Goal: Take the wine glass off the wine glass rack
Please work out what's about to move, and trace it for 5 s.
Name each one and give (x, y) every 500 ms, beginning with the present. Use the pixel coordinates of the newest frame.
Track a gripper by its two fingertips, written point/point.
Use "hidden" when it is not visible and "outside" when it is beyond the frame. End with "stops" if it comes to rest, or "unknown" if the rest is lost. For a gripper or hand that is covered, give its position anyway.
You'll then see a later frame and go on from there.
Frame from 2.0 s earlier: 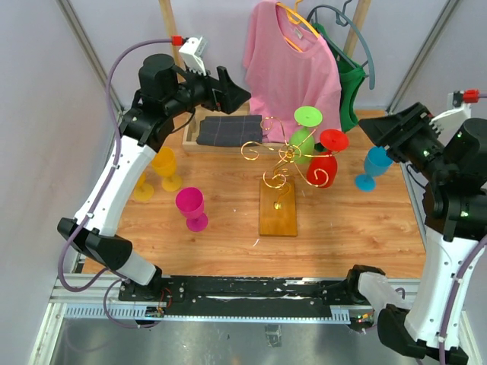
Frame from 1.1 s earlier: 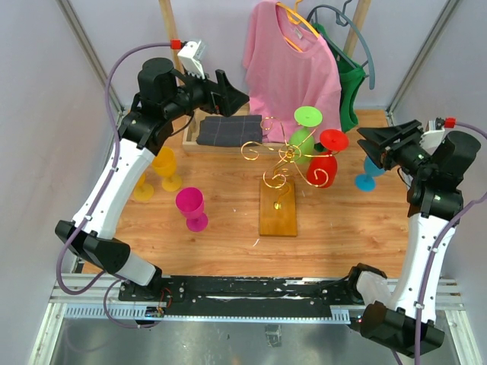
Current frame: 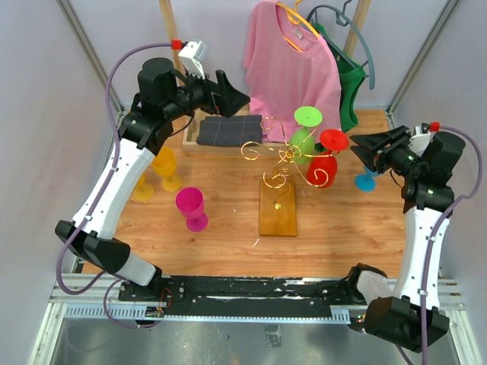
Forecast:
red wine glass: (326, 160) (326, 160) (327, 158) (327, 157) (327, 158) (328, 160) (328, 163) (325, 163) (322, 163) (318, 162) (317, 151)
robot's right gripper: (352, 137)/(352, 146) (346, 137)/(347, 144) (344, 142)/(344, 142) (344, 141)/(344, 141) (345, 141)/(345, 141) (345, 144)/(345, 145) (346, 149)/(346, 149) (346, 150)/(346, 150) (346, 148)/(346, 148) (334, 147)/(334, 148) (332, 134)/(332, 134)

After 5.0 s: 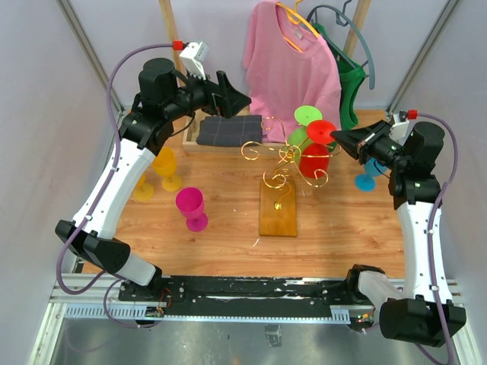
red wine glass: (317, 151) (317, 148) (329, 146) (339, 152) (343, 168) (345, 176) (354, 171) (374, 165) (379, 142) (379, 108) (381, 75)
robot's right gripper: (332, 134)/(332, 134) (333, 131)/(333, 132) (344, 130)/(344, 130) (356, 136)/(356, 136) (358, 153)/(358, 154) (360, 161)/(360, 161) (368, 157)/(369, 157) (387, 151)/(387, 152) (396, 134)/(396, 135) (402, 99)/(402, 100) (415, 70)/(414, 70)

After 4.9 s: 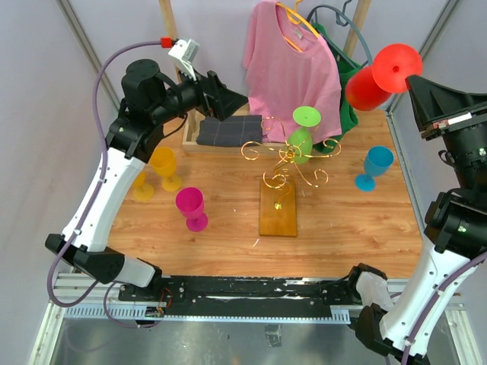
red wine glass: (381, 79) (380, 65) (377, 48) (331, 40) (267, 56) (253, 46) (246, 43) (251, 54) (255, 64) (261, 75) (260, 81)
robot's left gripper: (226, 87)/(247, 97) (226, 80)/(247, 95) (238, 72)/(258, 92) (235, 78)/(257, 96) (199, 86)/(224, 95) (195, 91)/(216, 102) (199, 89)/(210, 92) (197, 88)/(205, 95) (208, 88)/(209, 102) (210, 85)/(209, 110) (226, 81)/(222, 106)
robot's right gripper: (413, 74)/(412, 75) (422, 62)/(421, 63) (432, 40)/(431, 41) (352, 27)/(351, 28) (282, 49)/(282, 50) (272, 46)/(272, 47) (278, 39)/(278, 39) (290, 57)/(290, 57) (313, 69)/(312, 69) (308, 84)/(307, 84) (307, 90)/(306, 90)

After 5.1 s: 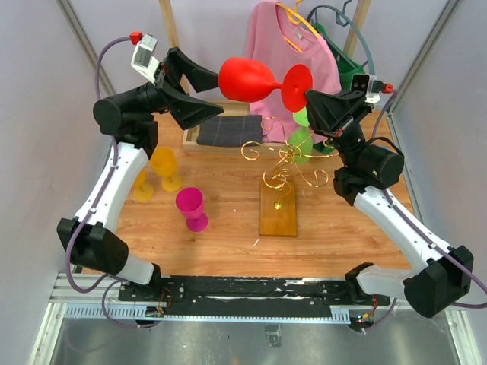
red wine glass: (260, 82) (259, 82) (254, 84) (243, 70) (221, 37) (191, 73) (186, 126) (195, 152) (194, 163) (194, 166) (194, 169)
robot's left gripper: (227, 81)/(223, 106) (234, 85)/(227, 109) (231, 100)/(230, 103) (228, 98)/(227, 98) (206, 60)/(206, 60) (182, 87)/(182, 87) (178, 140)/(178, 140) (186, 159)/(186, 159) (190, 166)/(190, 166) (193, 168)/(193, 168) (195, 172)/(195, 172)
robot's right gripper: (307, 91)/(306, 90) (307, 92)/(306, 92) (312, 99)/(301, 97) (316, 113)/(291, 105) (328, 135)/(305, 118) (337, 152)/(323, 127) (326, 150)/(316, 129) (335, 162)/(326, 139) (343, 168)/(334, 145) (349, 173)/(342, 150) (356, 178)/(350, 154)

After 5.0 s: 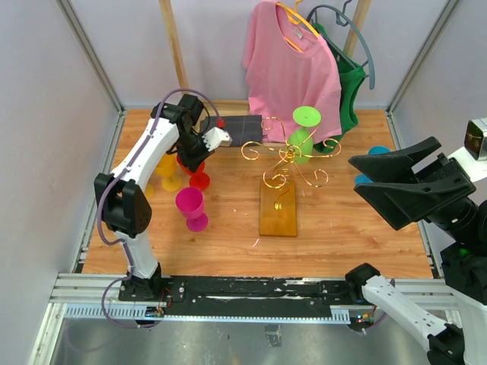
robot's left gripper: (195, 172)/(195, 172) (197, 172)/(197, 172) (198, 172)/(199, 174) (198, 169)/(201, 176) (198, 159)/(204, 173) (192, 127)/(207, 150) (190, 106)/(211, 128) (193, 108)/(215, 128) (196, 111)/(217, 130) stops
robot's right gripper: (356, 178)/(350, 154) (353, 177)/(348, 154) (352, 177)/(348, 153) (350, 175)/(347, 152) (338, 164)/(337, 141) (315, 123)/(330, 120) (328, 101)/(335, 120) (332, 100)/(336, 115) (327, 111)/(329, 125) (326, 109)/(327, 120) (323, 109)/(324, 117)

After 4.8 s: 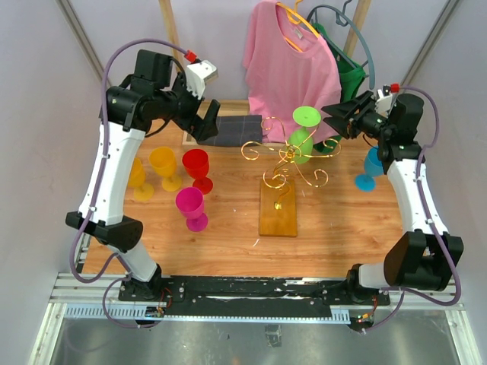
robot's left gripper: (197, 113)/(218, 132) (199, 115)/(220, 133) (199, 115)/(220, 133) (200, 115)/(220, 133) (200, 115)/(220, 133) (201, 116)/(221, 134) (202, 117)/(222, 134) (203, 118)/(222, 135) stops
robot's right gripper: (323, 109)/(325, 118) (323, 107)/(323, 114) (320, 107)/(321, 112) (317, 109)/(318, 114) (316, 111)/(317, 116) (313, 112)/(314, 116) (313, 111)/(314, 113) (314, 110)/(314, 110) (314, 111)/(314, 111) (323, 116)/(323, 117) (324, 118)/(324, 119)

